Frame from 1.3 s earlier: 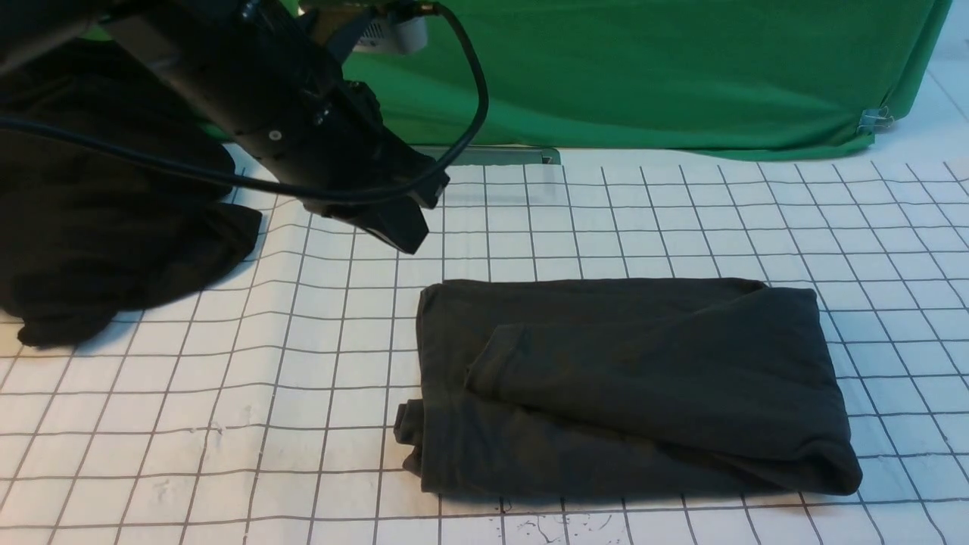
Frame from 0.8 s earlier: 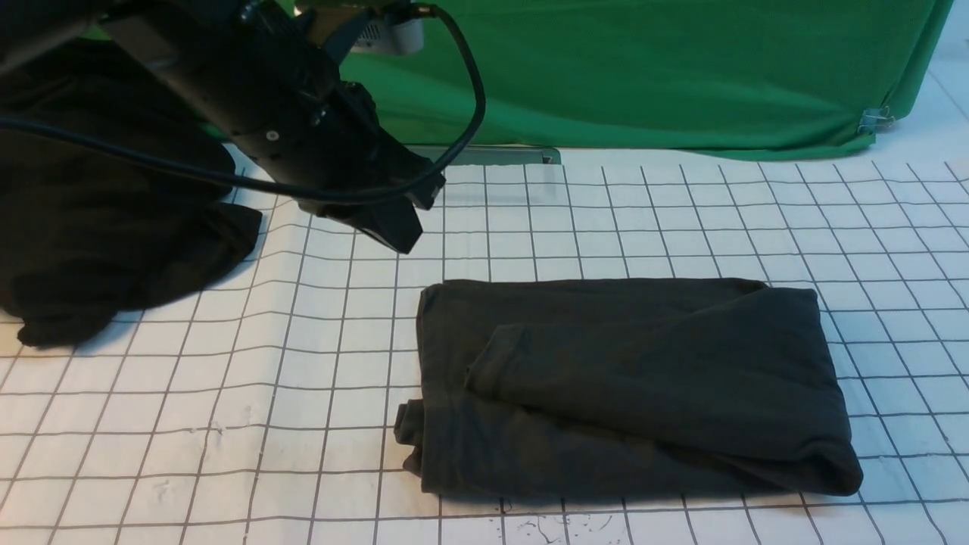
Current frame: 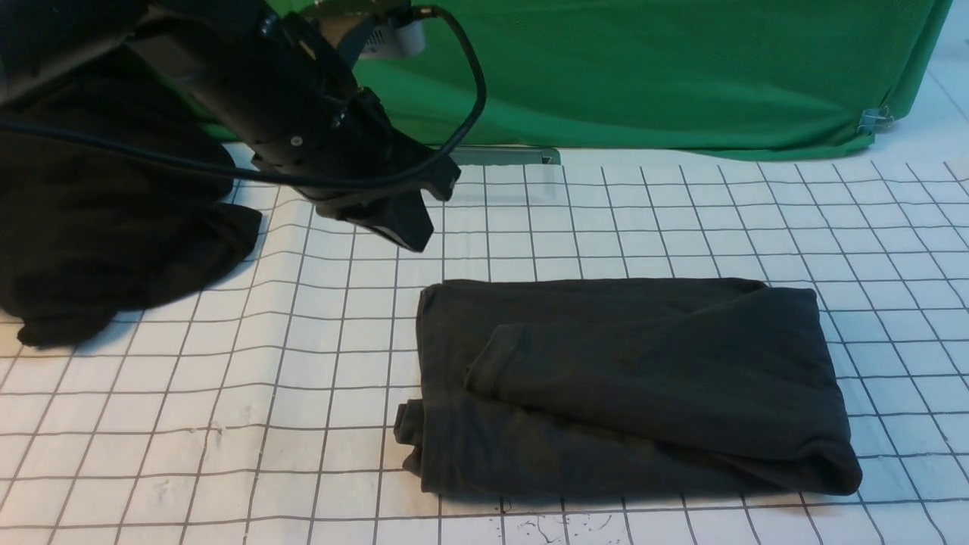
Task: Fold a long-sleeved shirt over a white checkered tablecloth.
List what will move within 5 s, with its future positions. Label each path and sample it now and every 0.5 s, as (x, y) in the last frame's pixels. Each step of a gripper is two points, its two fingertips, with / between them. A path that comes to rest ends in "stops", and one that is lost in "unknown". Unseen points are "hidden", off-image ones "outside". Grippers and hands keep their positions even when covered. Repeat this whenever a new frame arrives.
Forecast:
robot's left gripper: (422, 229)/(423, 230) (416, 264)/(418, 264) (418, 271)/(419, 271) (386, 198)/(387, 199) (98, 198)/(99, 199) (11, 253)/(13, 254) (120, 383)/(122, 384) (111, 414)/(113, 414) outside outside outside

